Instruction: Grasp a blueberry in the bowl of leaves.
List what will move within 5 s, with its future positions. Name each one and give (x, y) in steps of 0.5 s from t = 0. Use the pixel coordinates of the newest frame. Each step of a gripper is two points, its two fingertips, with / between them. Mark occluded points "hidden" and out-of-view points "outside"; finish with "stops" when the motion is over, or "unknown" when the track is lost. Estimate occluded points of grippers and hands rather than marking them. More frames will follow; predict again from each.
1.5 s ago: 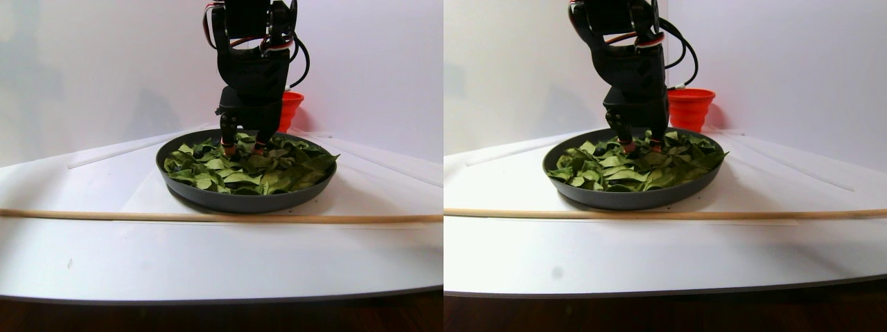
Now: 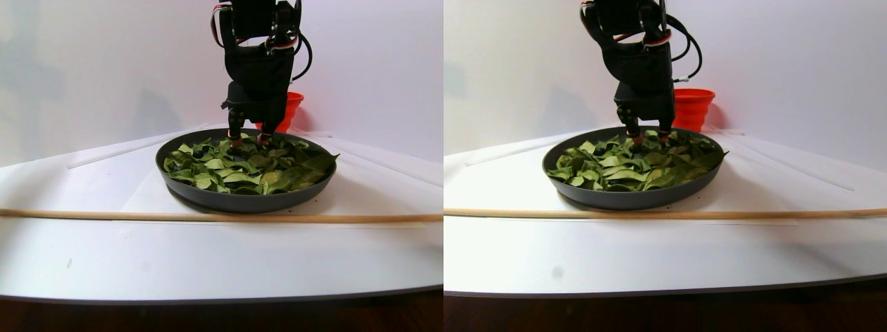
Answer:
black gripper with red fingertips: (234, 145)/(265, 142) (225, 144)/(254, 142) (218, 143)/(247, 142) (217, 145)/(245, 143) (215, 146)/(243, 145) (218, 148)/(245, 146) (221, 149)/(248, 146) (222, 150)/(247, 148) stops

